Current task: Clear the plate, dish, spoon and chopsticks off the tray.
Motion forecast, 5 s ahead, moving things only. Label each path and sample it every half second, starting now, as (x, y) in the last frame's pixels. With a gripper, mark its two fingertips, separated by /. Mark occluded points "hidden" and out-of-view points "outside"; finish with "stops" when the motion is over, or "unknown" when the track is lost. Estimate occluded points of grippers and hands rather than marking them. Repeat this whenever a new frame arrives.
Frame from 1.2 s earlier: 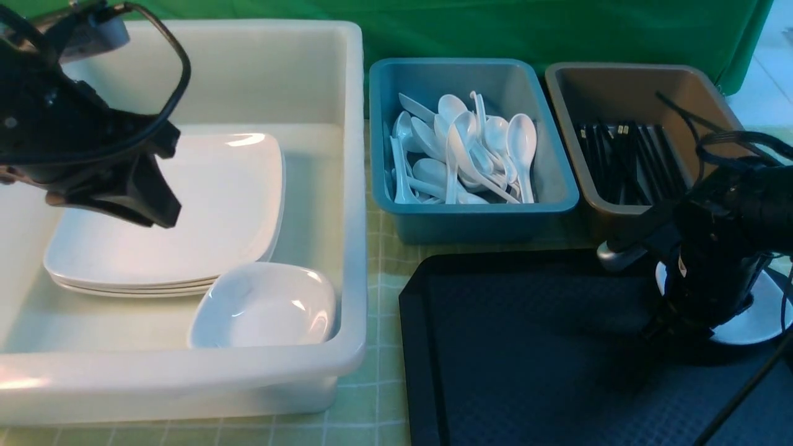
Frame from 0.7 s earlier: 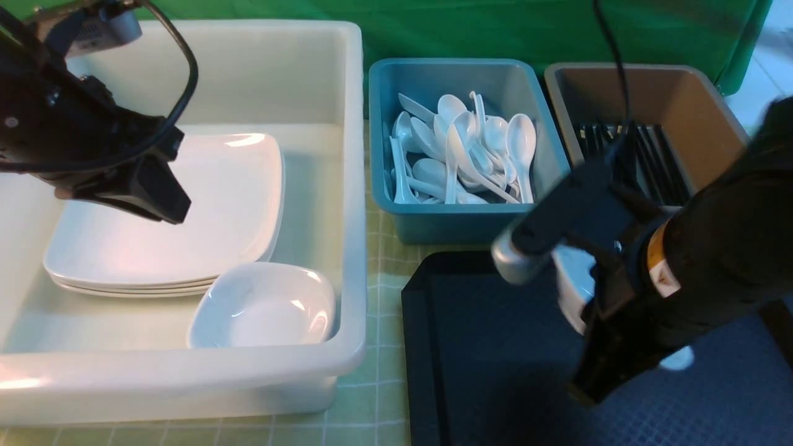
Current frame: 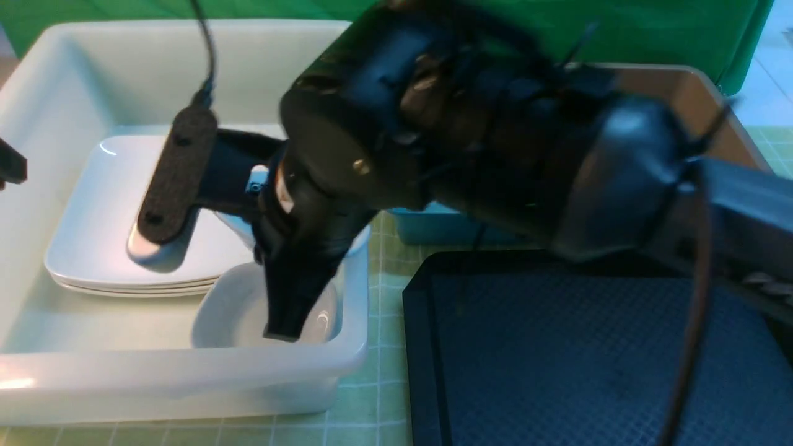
small white dish: (292, 211) (279, 245) (265, 304) stops
robot's left gripper: (2, 174)/(18, 167) (6, 167)/(22, 160) (7, 166)/(22, 159) (7, 166)/(22, 159) (7, 166)/(22, 159) (7, 166)/(22, 159) (7, 166)/(23, 159) (12, 165)/(12, 165) (11, 165)/(11, 165) outside outside
robot's right gripper: (292, 264)/(293, 260) (256, 308)/(256, 304) (262, 342)/(262, 336) (260, 321)/(265, 260) (306, 83)/(311, 74) outside (733, 331)/(734, 329) (638, 352)/(641, 346) (638, 354)/(641, 344) outside outside

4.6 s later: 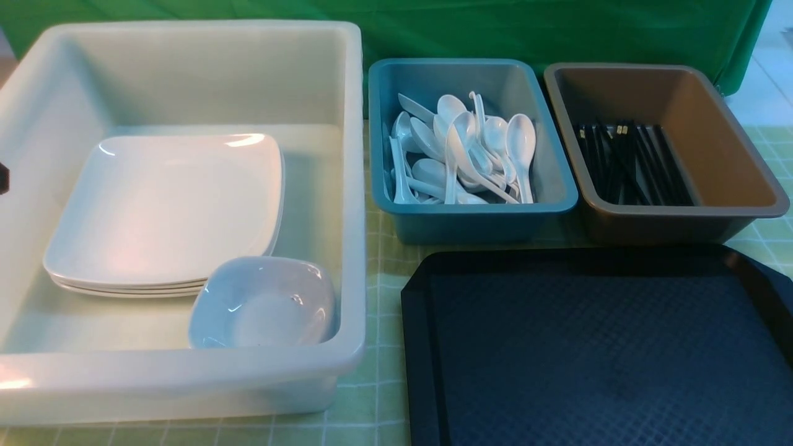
robot's left gripper: outside outside outside (57, 299)/(57, 299) outside outside outside outside (1, 411)/(1, 411) stops

